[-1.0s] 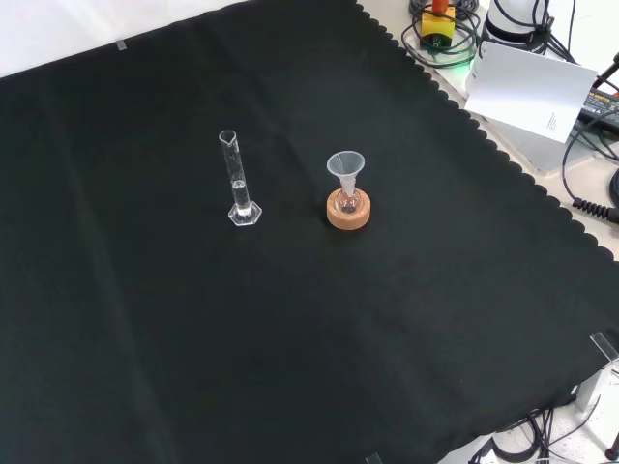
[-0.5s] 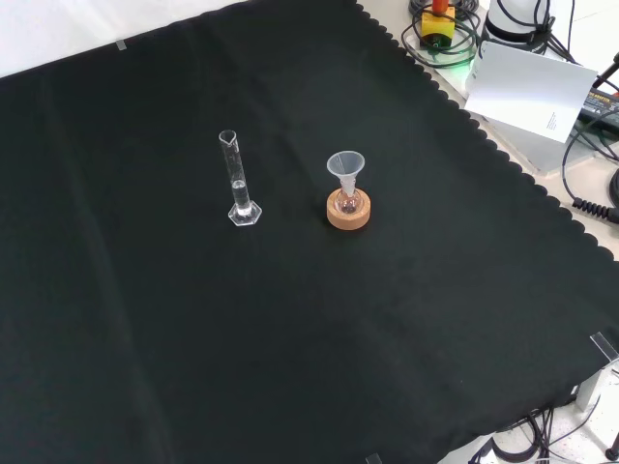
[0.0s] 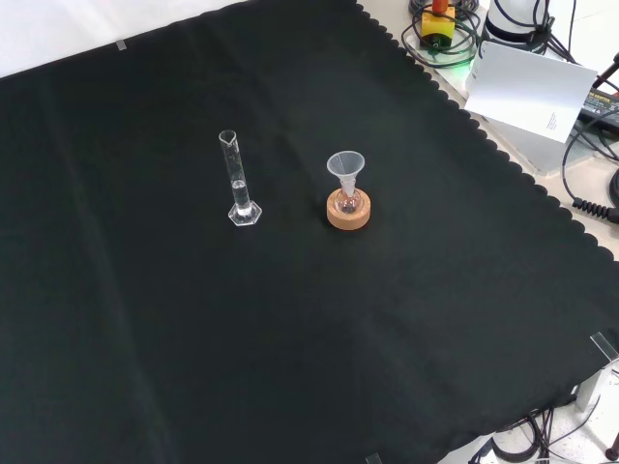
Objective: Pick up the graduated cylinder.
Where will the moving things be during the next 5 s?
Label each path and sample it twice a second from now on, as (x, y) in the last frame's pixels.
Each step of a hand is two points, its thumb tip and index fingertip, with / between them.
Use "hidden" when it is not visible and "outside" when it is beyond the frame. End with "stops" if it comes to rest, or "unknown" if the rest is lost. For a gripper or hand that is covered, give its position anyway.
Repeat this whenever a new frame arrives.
white and black robot hand: outside outside (275, 18)/(215, 3) (263, 60)/(197, 44) (261, 84)/(192, 72) (257, 112)/(191, 102) (257, 130)/(193, 124) (261, 142)/(198, 136) (260, 157)/(202, 154) (261, 169)/(204, 167) (260, 175)/(204, 174)

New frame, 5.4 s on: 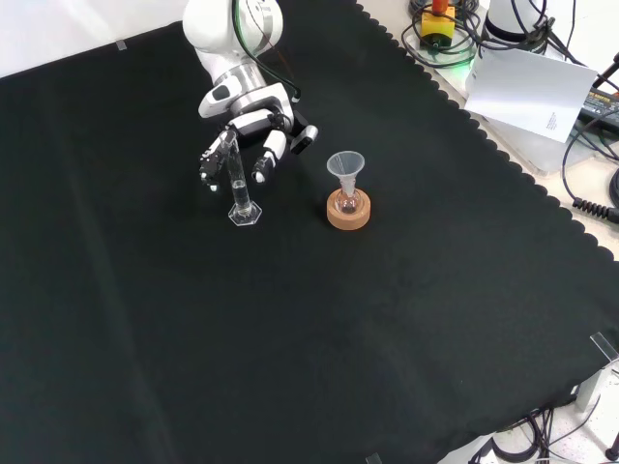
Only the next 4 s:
clear glass graduated cylinder: (238, 182) (238, 182) (238, 182) (238, 182) (238, 181) (239, 177) (240, 160) (240, 144) (241, 131)
white and black robot hand: (258, 180)/(204, 179) (256, 183)/(203, 181) (255, 185)/(205, 184) (254, 185)/(210, 188) (252, 185)/(211, 188) (251, 182)/(217, 186) (251, 167)/(219, 170) (252, 153)/(222, 153) (252, 141)/(223, 140)

